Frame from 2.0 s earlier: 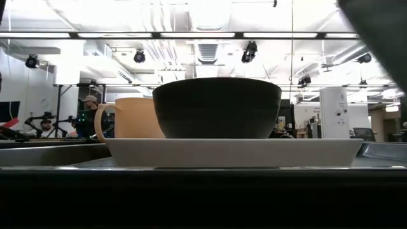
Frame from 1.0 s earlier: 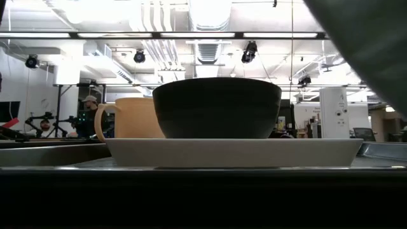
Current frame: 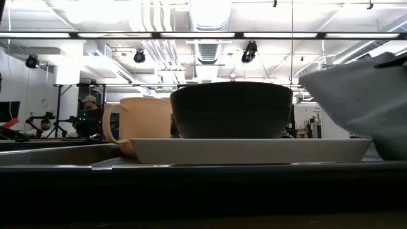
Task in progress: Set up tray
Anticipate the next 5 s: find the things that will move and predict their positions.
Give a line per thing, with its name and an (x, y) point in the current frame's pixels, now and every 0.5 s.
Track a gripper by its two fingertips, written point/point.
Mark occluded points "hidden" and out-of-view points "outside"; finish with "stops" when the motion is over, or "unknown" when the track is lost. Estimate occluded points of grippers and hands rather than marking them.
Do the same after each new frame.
grey cloth napkin: (364, 101) (362, 83) (364, 99) (377, 143) (375, 148) stops
robot's right gripper: (377, 69)/(377, 69) (363, 43)/(363, 43) (360, 45)/(358, 63) (365, 10)/(358, 36) (381, 16)/(376, 35) (395, 80)/(392, 93) outside outside outside (300, 87)/(307, 90) (270, 107)/(277, 108)

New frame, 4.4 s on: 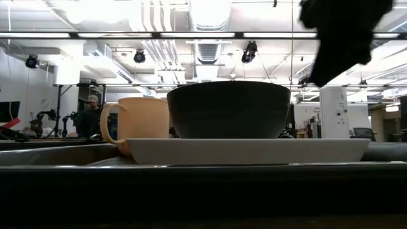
robot's right gripper: (309, 84)/(314, 88) (272, 97)/(280, 98) (271, 135)/(279, 135) (276, 152)/(285, 150) (278, 139)/(279, 139) outside/(255, 1) outside outside outside outside outside

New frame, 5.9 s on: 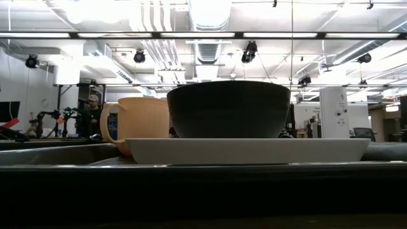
robot's right gripper: outside outside outside outside outside outside outside outside outside outside (331, 32)/(331, 32)

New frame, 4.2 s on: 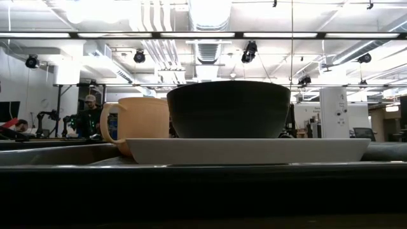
fork with white and teal handle: hidden hidden hidden (363, 109) (363, 125) (365, 138) (368, 143) (371, 147) (373, 147) hidden hidden
robot's right gripper: outside (306, 1)/(306, 1) (342, 65)/(343, 65) (345, 118)/(346, 119) (346, 137)/(347, 138) (349, 137)/(351, 139) (342, 128)/(356, 137) (324, 138)/(326, 140) (328, 141)/(328, 141) (317, 127)/(317, 127) (316, 142)/(316, 142)

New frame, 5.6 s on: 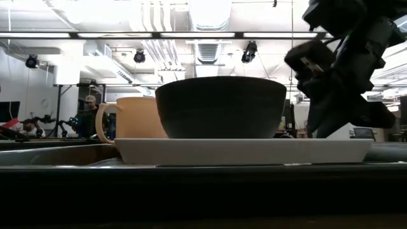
robot's right gripper: (309, 133)/(316, 138) (330, 122)/(332, 124) (349, 137)/(350, 137) (350, 154)/(350, 154) (343, 145)/(343, 145) (347, 94)/(348, 94) (339, 104)/(351, 107) (339, 131)/(351, 134) (335, 149)/(346, 151) (340, 150)/(341, 151) (341, 113)/(341, 113)

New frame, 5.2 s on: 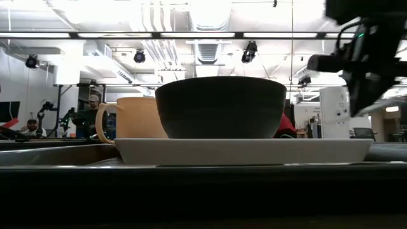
clear plastic utensil: (362, 111) (375, 138) (379, 148) hidden hidden hidden hidden hidden hidden hidden hidden
robot's right gripper: (355, 115)/(355, 116) (364, 139)/(364, 139) (374, 149)/(374, 149) (377, 156)/(378, 156) (372, 151)/(377, 151) (367, 115)/(379, 114) outside outside outside outside outside

